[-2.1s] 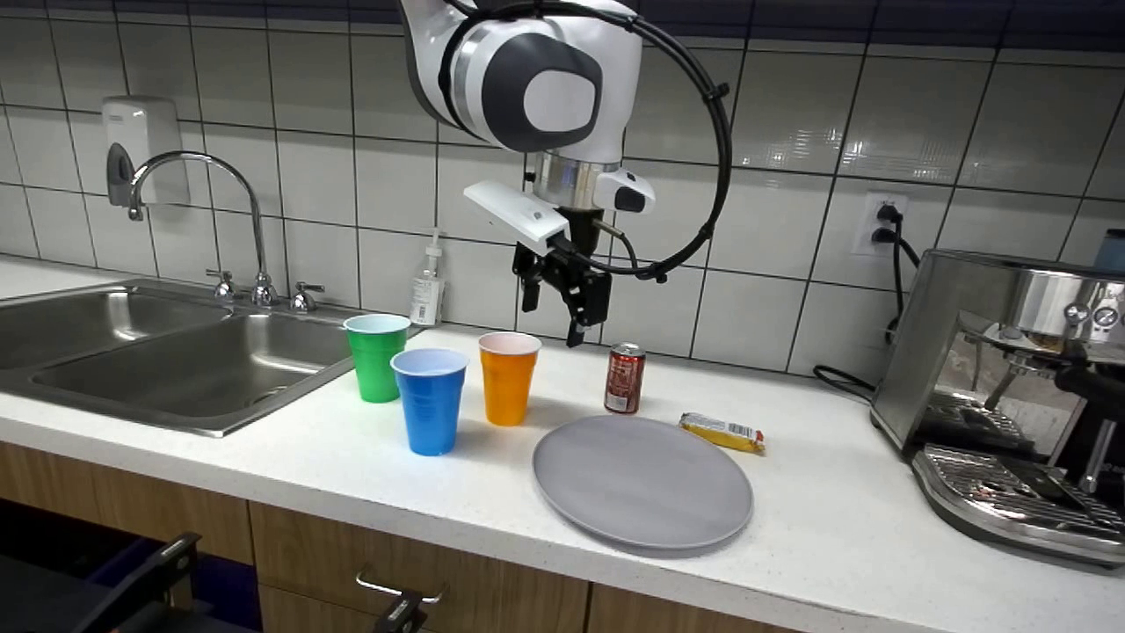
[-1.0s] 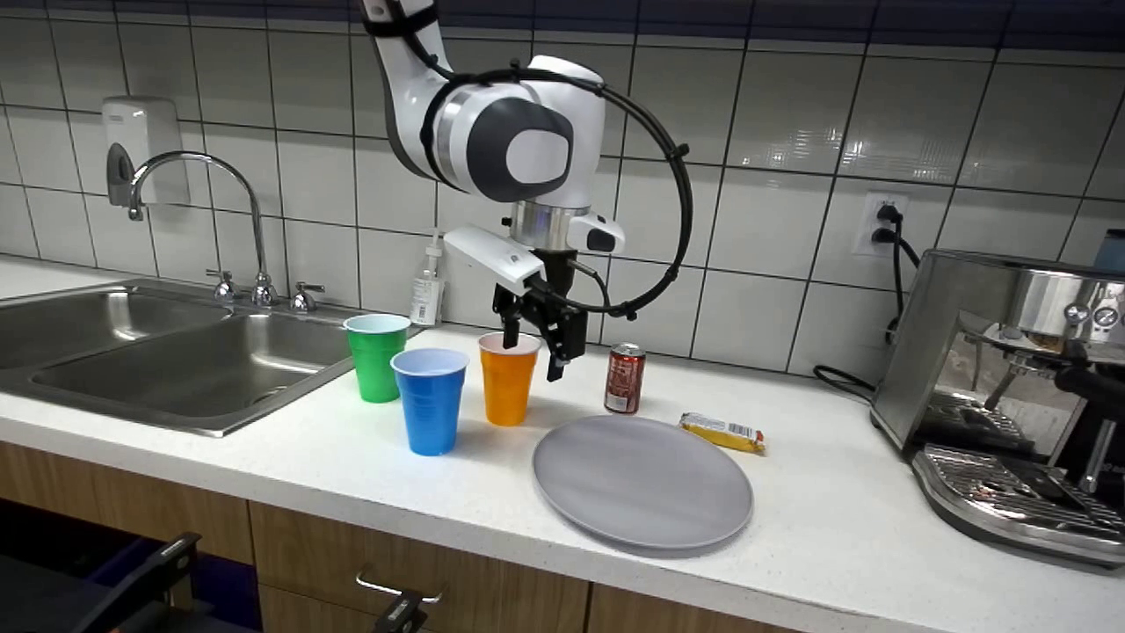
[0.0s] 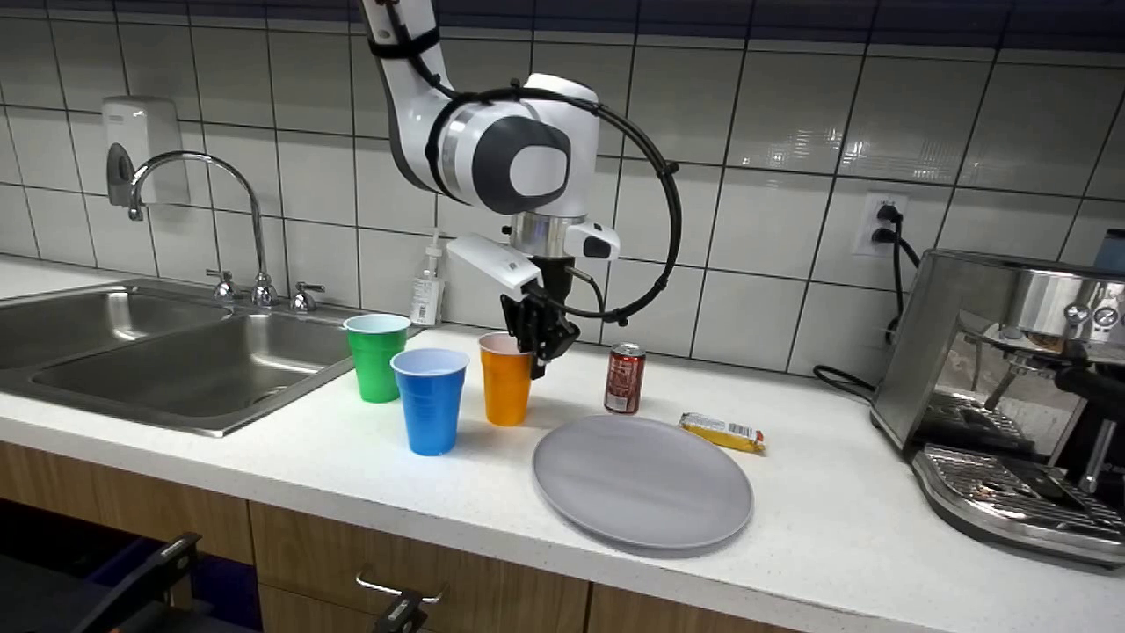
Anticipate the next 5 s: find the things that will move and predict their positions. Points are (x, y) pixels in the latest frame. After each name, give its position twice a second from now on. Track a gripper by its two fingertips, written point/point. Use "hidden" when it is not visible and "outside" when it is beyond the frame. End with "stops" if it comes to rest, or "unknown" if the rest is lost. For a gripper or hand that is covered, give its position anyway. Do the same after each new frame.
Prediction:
orange plastic cup: (506, 378) (512, 374) (531, 354) (573, 331) (620, 341) (653, 353) (680, 378) (693, 406) (702, 421) (708, 431) (714, 436)
gripper: (537, 378)/(525, 370) (532, 372)/(529, 371) (547, 344)/(545, 343) (592, 332)/(591, 330) (641, 340)/(639, 338) (676, 352)/(674, 350) (705, 375)/(703, 373) (716, 405)/(714, 403) (727, 420)/(724, 418) (729, 428)/(727, 426) (741, 433)/(715, 407)

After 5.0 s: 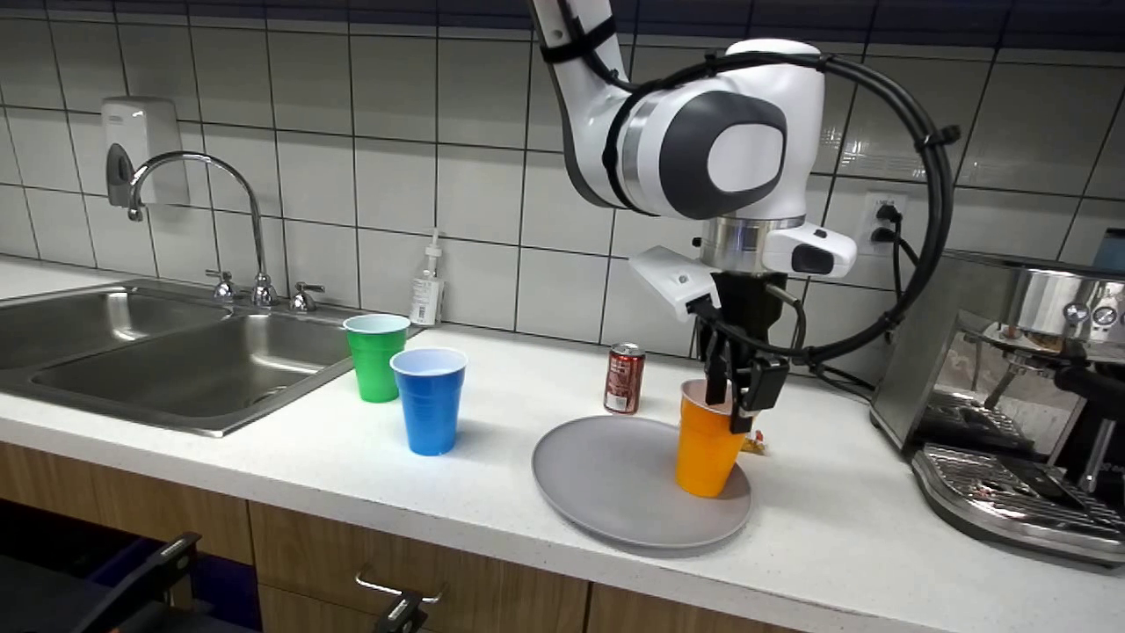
gripper: (741, 433)/(715, 407) (750, 402)/(707, 363) (727, 368)/(682, 332) (683, 355)/(636, 323) (632, 356)/(579, 325) (586, 356)/(527, 326) (537, 361)/(475, 331) (501, 368)/(438, 339) (486, 373)/(422, 345) (485, 383)/(421, 356) (487, 398)/(424, 372)

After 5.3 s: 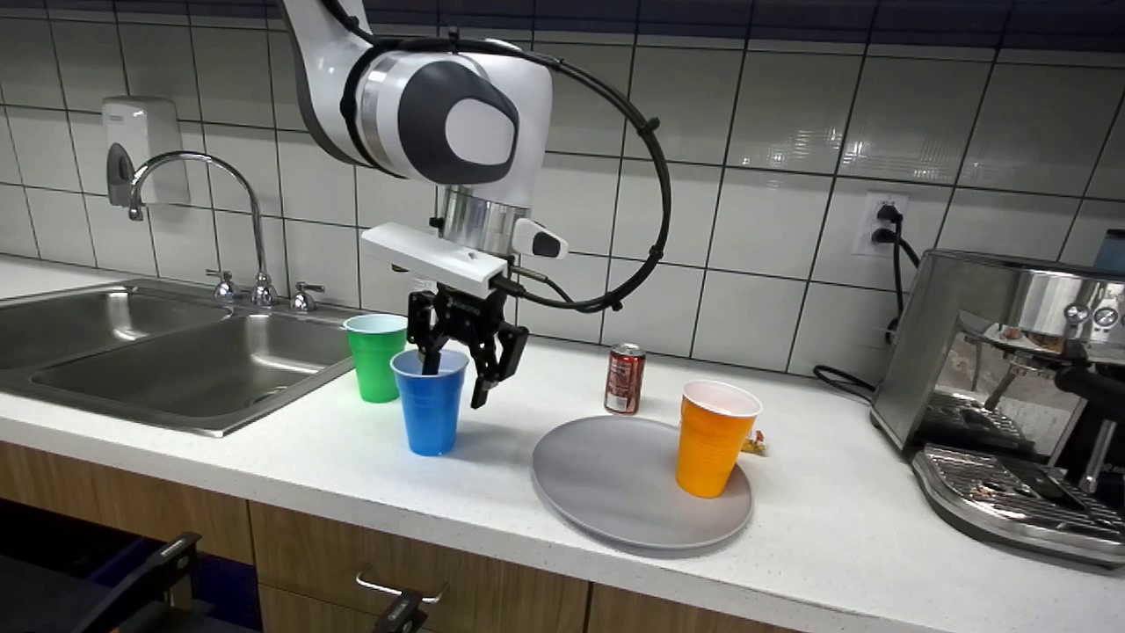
blue plastic cup: (429, 399) (422, 401) (428, 400) (447, 390) (484, 384) (521, 378) (555, 378) (583, 388) (612, 397) (617, 416) (623, 434)
gripper: (478, 404)/(428, 384) (459, 403)/(446, 397) (458, 395)/(455, 393) (473, 379)/(470, 377) (513, 376)/(511, 374) (547, 371)/(545, 369) (575, 372)/(573, 370) (604, 384)/(602, 381) (628, 391)/(626, 389) (641, 409)/(639, 407) (638, 427)/(636, 424)

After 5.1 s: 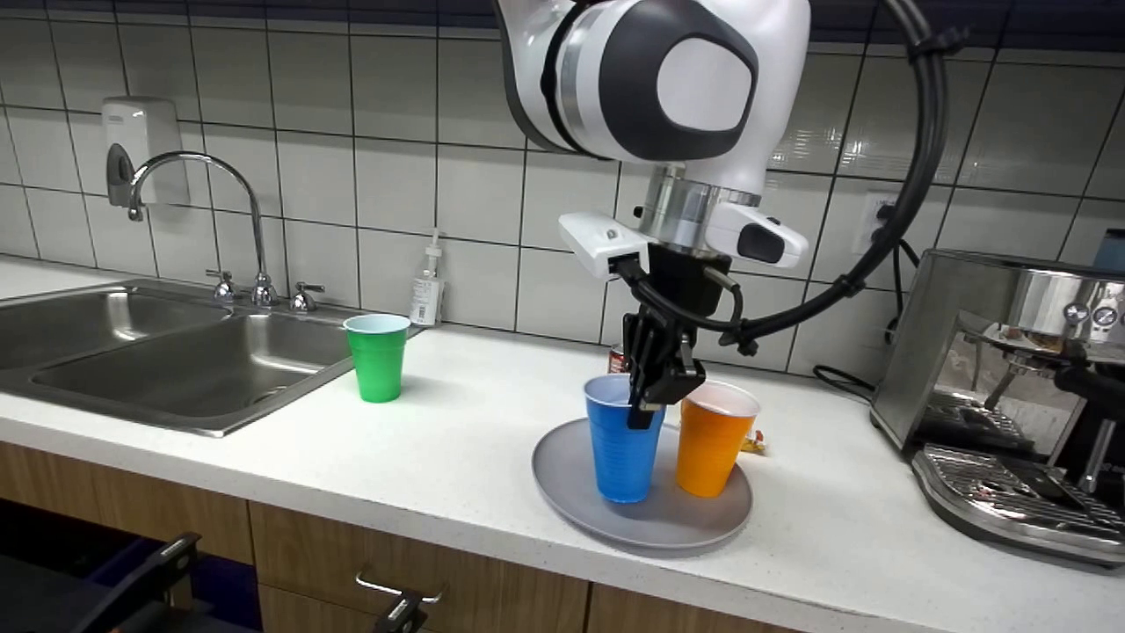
gripper: (638, 429)/(636, 426) (637, 439)/(635, 437) (641, 452)/(631, 437) (653, 457)/(623, 415) (657, 421)/(619, 376) (628, 386)/(591, 346) (581, 359)/(542, 325) (541, 346)/(498, 315) (530, 348)/(487, 317) (530, 349)/(487, 318) (530, 334)/(485, 305)

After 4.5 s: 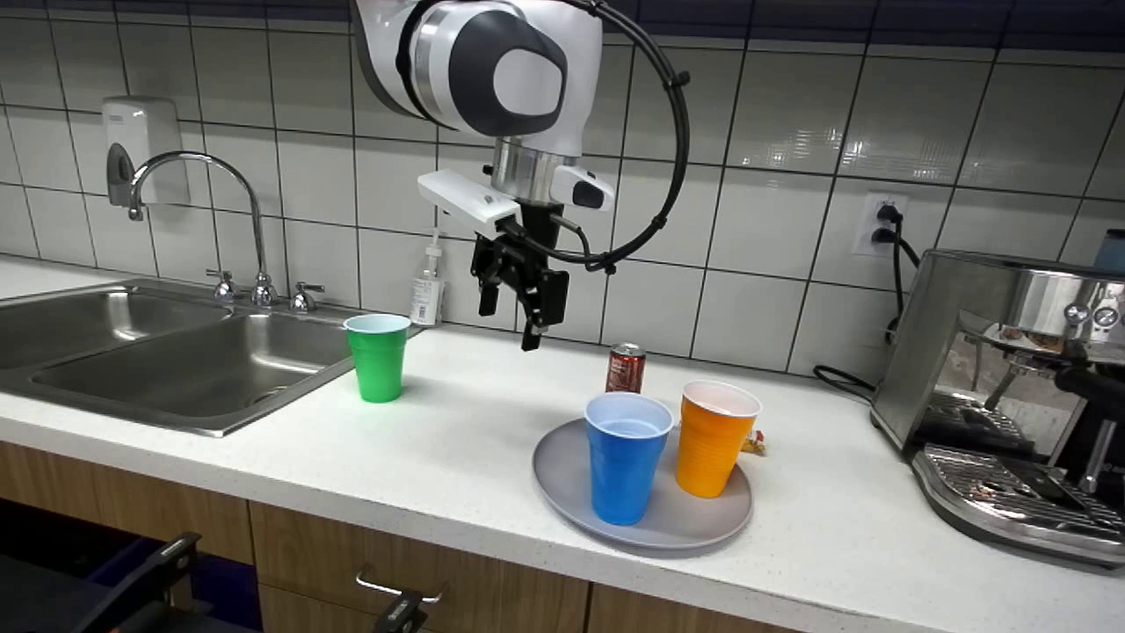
gripper: (530, 348)/(487, 318) (529, 333)/(484, 304) (511, 326)/(466, 299) (492, 321)/(447, 296) (475, 318)/(429, 293) (463, 317)/(416, 293) (453, 323)/(403, 299) (446, 327)/(395, 304) stops

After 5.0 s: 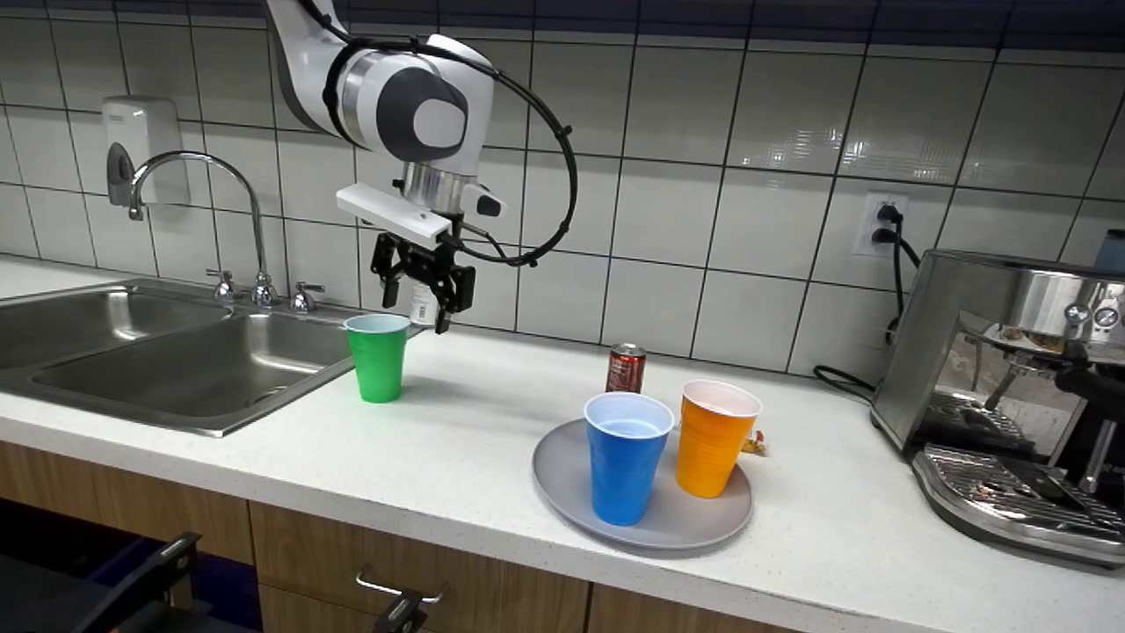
green plastic cup: (376, 355) (376, 355) (376, 355) (377, 355) (378, 355) (378, 353) (387, 318) (405, 297) (441, 299) (481, 309) (513, 319)
gripper: (441, 331)/(390, 308) (440, 334)/(390, 313) (438, 347)/(386, 329) (431, 357)/(388, 342) (414, 356)/(402, 352) (405, 351)/(403, 350) (405, 314)/(403, 314) (435, 289)/(433, 289) (474, 297)/(472, 296) (518, 305)/(515, 304) (546, 312)/(544, 312)

